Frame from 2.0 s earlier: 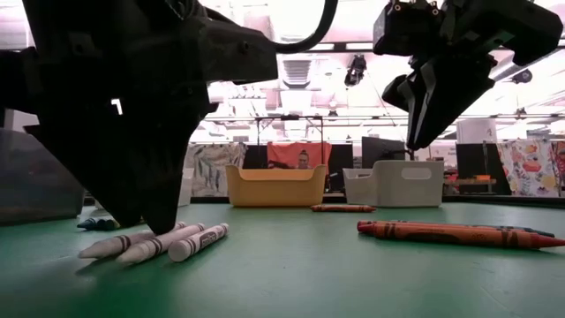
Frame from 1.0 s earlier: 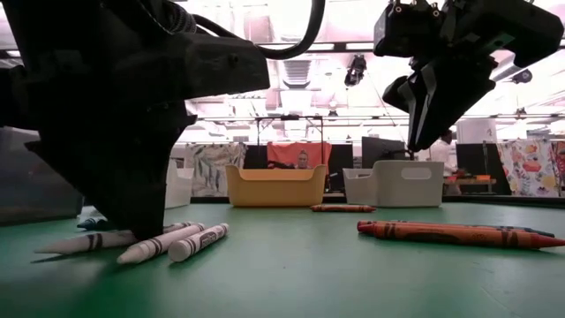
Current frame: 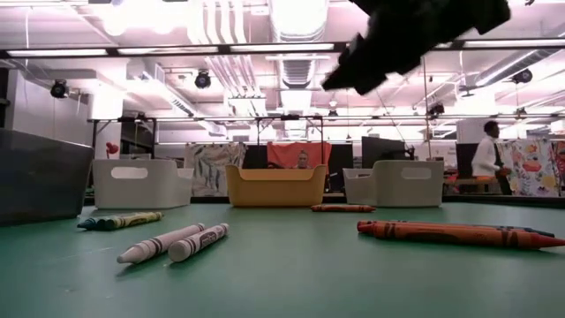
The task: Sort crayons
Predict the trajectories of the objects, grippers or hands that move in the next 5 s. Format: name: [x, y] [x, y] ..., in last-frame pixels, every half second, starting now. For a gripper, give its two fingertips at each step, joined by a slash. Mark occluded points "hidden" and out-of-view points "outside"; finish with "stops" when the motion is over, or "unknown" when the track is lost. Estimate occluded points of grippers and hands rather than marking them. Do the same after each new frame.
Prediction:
white crayon: hidden [240, 10] [251, 19] [253, 18] [264, 19] [285, 44] [330, 107] hidden hidden hidden hidden
robot's left gripper: outside [247, 7]/[247, 7] [251, 19]/[251, 19] [248, 16]/[248, 16] [268, 13]/[268, 13] [268, 13]/[268, 9] [248, 41]/[252, 33] [245, 40]/[248, 32] [246, 43]/[249, 36] [247, 46]/[250, 36] [246, 49]/[250, 37]
robot's right gripper: [328, 82]/[325, 85] [299, 47]/[299, 51] [278, 29]/[278, 31] outside outside/[264, 3] [263, 2]/[263, 3] [309, 91]/[310, 92] [373, 167]/[373, 167] [368, 174]/[375, 174] [351, 123]/[357, 125] [335, 85]/[339, 92]

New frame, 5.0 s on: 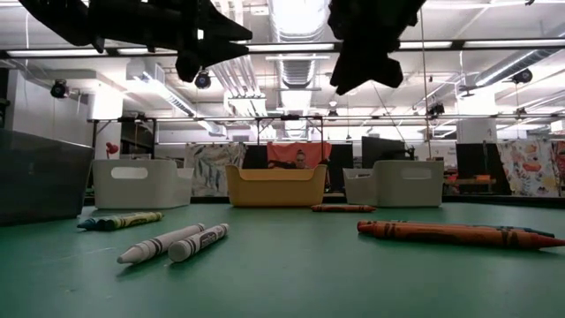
dark blue crayon: [471, 230] [471, 230] [471, 230] [470, 230] [469, 230] [468, 230] [438, 194] [389, 135] [348, 87] [320, 56] [292, 26]
robot's left gripper: [246, 49]/[250, 37] [247, 46]/[250, 33] [247, 46]/[250, 32] [247, 47]/[250, 34] [247, 47]/[250, 35] [247, 48]/[250, 35] [247, 48]/[250, 35] [249, 41]/[249, 27] [261, 19]/[254, 2] [279, 8]/outside [281, 1]/outside
robot's right gripper: [335, 85]/[339, 92] [408, 110]/[412, 120] [547, 171]/[537, 179] [553, 200]/[532, 201] [558, 230]/[527, 225] [529, 238]/[505, 231] [506, 236]/[498, 233] [470, 187]/[470, 187] [333, 69]/[333, 69] [285, 32]/[285, 32] [285, 31]/[285, 33]

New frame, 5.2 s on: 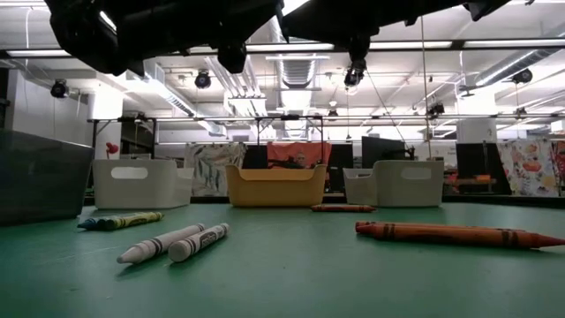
dark blue crayon: [281, 13] [193, 114] hidden hidden hidden hidden hidden hidden hidden hidden hidden
robot's left gripper: outside [209, 117]/[209, 117] [152, 155]/[152, 155] [149, 159]/[153, 163] [181, 132]/[186, 135] [245, 65]/[248, 64] [265, 31]/[267, 27] [270, 32]/[272, 28] stops
robot's right gripper: [285, 25]/[287, 32] [319, 22]/[324, 32] [319, 25]/[324, 34] [320, 25]/[325, 34] [358, 41]/[362, 56] [529, 27]/[522, 60] outside outside outside outside outside

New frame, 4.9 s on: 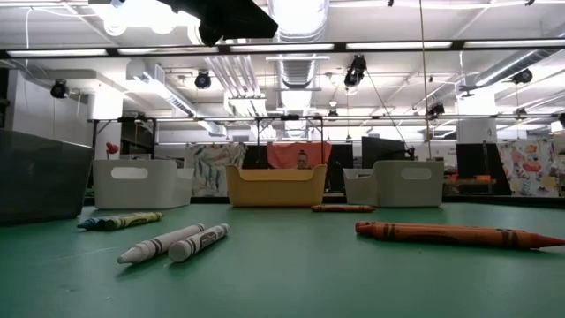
robot's left gripper: [271, 33]/[274, 29] [271, 33]/[274, 29] [274, 24]/[277, 20] [265, 0]/outside outside [249, 0]/outside [247, 6]/outside [234, 40]/[236, 33] [242, 71]/[245, 64] [249, 73]/[250, 69] [250, 71]/[250, 68]
robot's right gripper: outside outside outside [420, 99]/[420, 99] [384, 140]/[384, 140] [386, 163]/[387, 163] [378, 166]/[384, 166] [363, 136]/[368, 137] [333, 94]/[336, 96] [333, 128]/[333, 130] [326, 139]/[327, 140]

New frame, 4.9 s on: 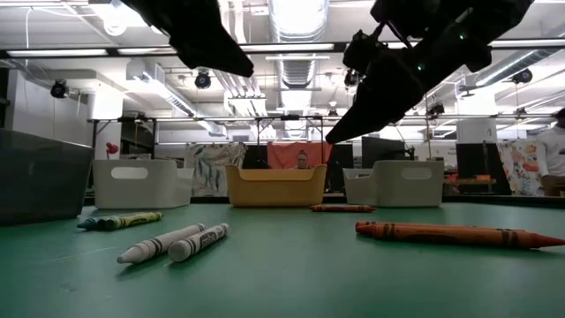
orange crayon: [343, 208] [343, 208] [343, 208] [343, 208] [343, 208] [342, 208] [337, 205] [321, 143] [299, 44] [287, 18] [275, 26]
robot's left gripper: [248, 73]/[249, 69] [252, 69]/[252, 66] [254, 66]/[253, 65] [266, 49]/[265, 47] [267, 47]/[266, 45] [267, 46]/[267, 43] [299, 4]/outside outside [266, 8]/outside [279, 17]/outside [282, 11]/[283, 7]
robot's right gripper: [328, 139]/[328, 141] [329, 145]/[330, 146] [344, 162]/[346, 163] [347, 200]/[348, 197] [347, 209]/[348, 206] [348, 217]/[349, 215] [347, 221]/[347, 221] [327, 159]/[327, 159] [305, 41]/[305, 41] [287, 21]/[287, 21] [285, 26]/[285, 27]

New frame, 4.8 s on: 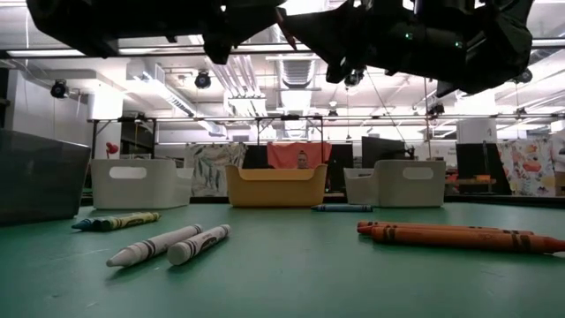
orange crayon: [282, 21] [264, 33] [252, 41] hidden hidden hidden hidden hidden hidden hidden hidden
robot's left gripper: [283, 11]/outside [282, 8]/[282, 6] [181, 75]/[181, 75] [35, 82]/[35, 82] outside outside [76, 128]/[76, 127] [158, 69]/[157, 68] [213, 21]/[213, 19] [207, 5]/[208, 2] [209, 3]/outside
robot's right gripper: [285, 25]/[285, 25] [285, 27]/[285, 34] [290, 64]/[294, 71] [286, 78]/[290, 83] [286, 78]/[290, 84] [286, 79]/[290, 84] [299, 99]/[304, 105] [341, 122]/[342, 123] [339, 149]/[339, 147] [326, 169]/[328, 168] [322, 195]/[324, 191]

